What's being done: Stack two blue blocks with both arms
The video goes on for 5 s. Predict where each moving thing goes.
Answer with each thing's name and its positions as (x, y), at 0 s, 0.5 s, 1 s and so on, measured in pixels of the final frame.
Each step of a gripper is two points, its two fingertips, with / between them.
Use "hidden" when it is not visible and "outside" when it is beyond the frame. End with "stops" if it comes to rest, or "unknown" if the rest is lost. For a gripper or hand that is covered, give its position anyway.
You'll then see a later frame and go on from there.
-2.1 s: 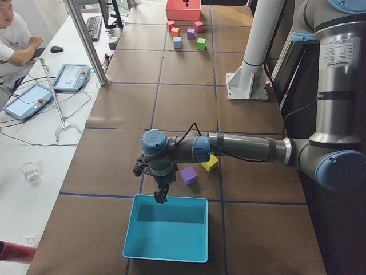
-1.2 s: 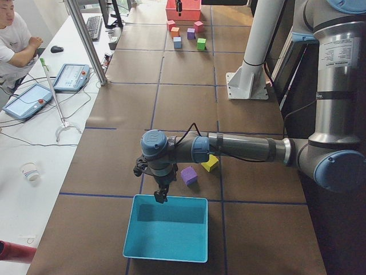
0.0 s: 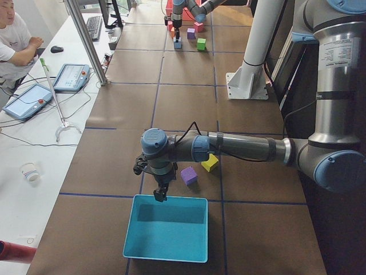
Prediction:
blue block: (177, 42) (176, 43) (175, 43) (172, 58) (169, 76) (170, 79) (172, 82) stops
left gripper: (159, 201)/(164, 199) (159, 201)/(164, 200) (159, 202)/(165, 200) (160, 201)/(164, 200) (160, 201)/(164, 199) (160, 201)/(164, 200) (159, 201)/(164, 199) (154, 197)/(159, 195) (152, 192)/(156, 190) (150, 185)/(155, 183) (154, 168)/(158, 165)
right gripper: (177, 42)/(177, 39) (177, 44)/(177, 41) (176, 46)/(176, 43) (173, 63)/(173, 58) (169, 80)/(170, 75) (168, 81)/(170, 76) (166, 75)/(167, 71) (157, 46)/(157, 44) outside outside outside

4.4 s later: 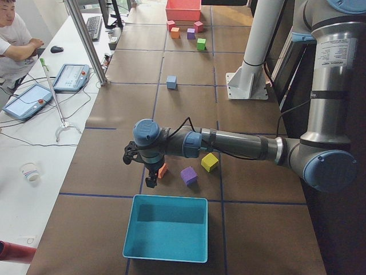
blue block: hidden hidden (169, 145) (169, 145) (169, 145) (169, 145) (167, 109) (167, 85) (170, 80) (172, 75) (172, 74)
left gripper: (150, 187)/(154, 185) (154, 170)/(158, 167) (158, 153)/(162, 149) (161, 149)/(164, 144) (163, 149)/(166, 143) (166, 149)/(168, 142) (165, 114)/(167, 109) (165, 90)/(167, 85) (167, 85)/(169, 79) (169, 79)/(172, 74) (169, 78)/(171, 73)

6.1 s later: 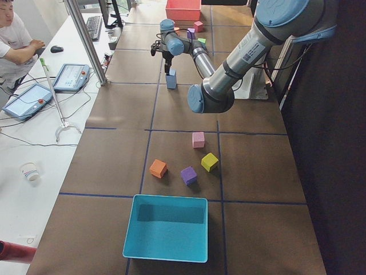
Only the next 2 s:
left gripper: (167, 75)/(169, 71) (152, 103)/(150, 100) (145, 135)/(142, 132) (154, 174)/(155, 171) (160, 198)/(163, 195)

